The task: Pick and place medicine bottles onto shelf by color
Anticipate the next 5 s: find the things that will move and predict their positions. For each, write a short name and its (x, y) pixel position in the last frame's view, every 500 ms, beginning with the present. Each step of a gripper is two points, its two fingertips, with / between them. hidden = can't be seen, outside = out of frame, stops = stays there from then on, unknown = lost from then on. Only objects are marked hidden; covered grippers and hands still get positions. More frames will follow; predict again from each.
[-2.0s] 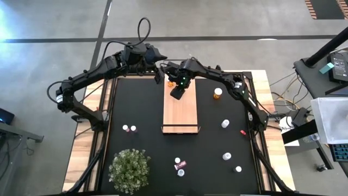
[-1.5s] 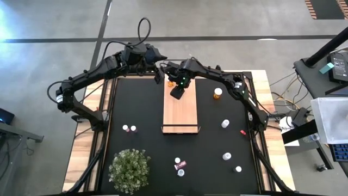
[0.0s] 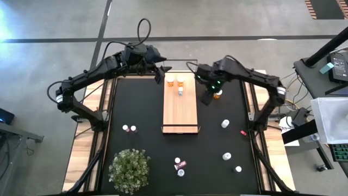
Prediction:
white medicine bottle: (225, 124) hidden hidden hidden hidden hidden (212, 113) hidden hidden hidden hidden
left gripper: (172, 68)/(167, 59) (176, 71)/(171, 63) (181, 75)/(176, 68) (182, 77)/(178, 70) (183, 78)/(178, 71) (183, 79)/(178, 72) (182, 80)/(177, 73) (178, 86)/(173, 79) (177, 87)/(171, 80) stops
right gripper: (204, 94)/(213, 99) (211, 105)/(220, 110) (218, 116)/(227, 121) (221, 121)/(229, 126) (220, 122)/(229, 126) (221, 123)/(227, 126) (213, 114)/(219, 118) (200, 109)/(206, 112) (189, 106)/(195, 109) (182, 104)/(188, 107) (178, 104)/(184, 106)

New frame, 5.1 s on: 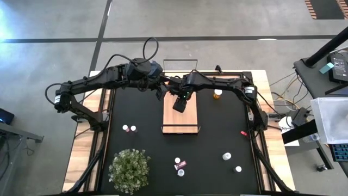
left gripper: (174, 87)/(169, 79) (174, 87)/(169, 79) (173, 88)/(169, 81) (157, 103)/(155, 95) (141, 117)/(141, 109) (125, 131)/(127, 123) (125, 132)/(128, 124) (125, 131)/(128, 125) (126, 130)/(128, 125) (129, 122)/(131, 117) (143, 115)/(145, 110)
right gripper: (177, 103)/(183, 106) (176, 103)/(185, 107) (176, 101)/(185, 105) (187, 100)/(196, 104) (198, 99)/(206, 104) (209, 98)/(217, 103) stops

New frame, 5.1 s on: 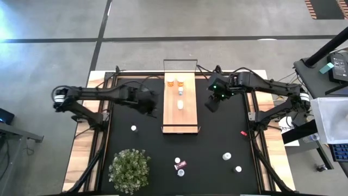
left gripper: (146, 114)/(148, 109) (169, 114)/(171, 109) (177, 115)/(179, 110) (177, 116)/(180, 111) (178, 117)/(180, 112) (178, 118)/(181, 113) (179, 118)/(182, 114) (179, 118)/(182, 113) (178, 119)/(182, 112) (178, 119)/(183, 111) (176, 117)/(182, 108)

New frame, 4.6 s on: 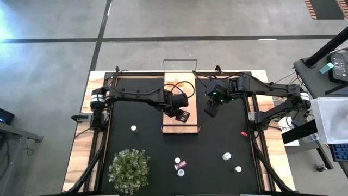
left gripper: (178, 119)/(183, 111) (176, 116)/(182, 107) (174, 113)/(180, 104) (168, 109)/(173, 101) (150, 118)/(155, 110) (139, 127)/(142, 118) (134, 133)/(136, 125) (138, 124)/(141, 117) (143, 114)/(146, 109) (147, 105)/(151, 101) (160, 98)/(164, 94)

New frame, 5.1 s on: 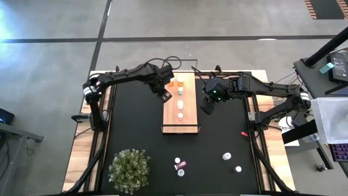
left gripper: (163, 96)/(167, 93) (167, 94)/(171, 90) (168, 94)/(173, 90) (169, 94)/(173, 90) (169, 94)/(173, 90) (169, 94)/(173, 90) (168, 94)/(175, 89) (166, 91)/(173, 84) (165, 83)/(170, 75) (173, 67)/(169, 59) (170, 65)/(165, 58)

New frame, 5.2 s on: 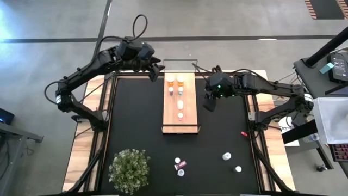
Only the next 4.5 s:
amber bottle with white cap: hidden (217, 94) (217, 94) (217, 94) (217, 94) (217, 94) (215, 91) (211, 88) hidden hidden
left gripper: (166, 67)/(161, 60) (152, 71)/(147, 65) (149, 75)/(145, 71) stops
right gripper: (206, 100)/(215, 103) (210, 90)/(219, 95) (214, 89)/(221, 96) (214, 90)/(220, 98) (214, 90)/(219, 98) (214, 91)/(219, 98) (212, 89)/(217, 95) (206, 85)/(210, 91) (198, 83)/(202, 89) (190, 82)/(195, 87)

